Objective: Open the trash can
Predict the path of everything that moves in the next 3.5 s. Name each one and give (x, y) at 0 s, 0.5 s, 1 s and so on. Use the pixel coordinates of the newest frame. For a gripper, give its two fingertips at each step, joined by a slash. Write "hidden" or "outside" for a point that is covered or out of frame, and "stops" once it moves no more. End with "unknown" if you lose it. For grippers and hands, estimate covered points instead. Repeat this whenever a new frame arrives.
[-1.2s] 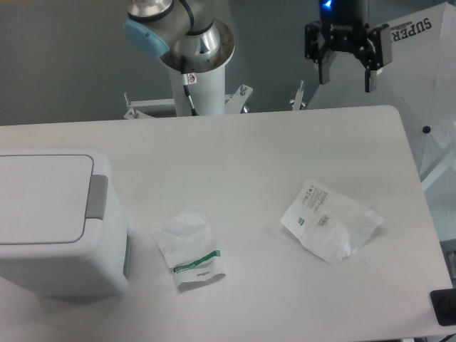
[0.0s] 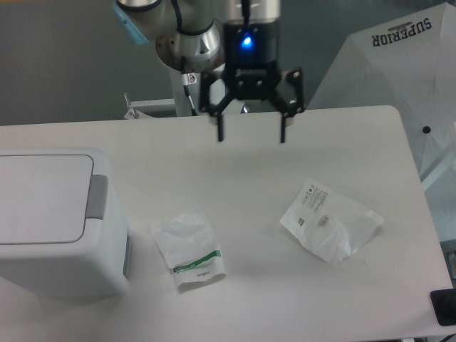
gripper: (281, 141)/(224, 140) (206, 190)/(149, 184) (177, 212)/(121, 203) (165, 217)/(110, 207) (158, 216)/(103, 206) stops

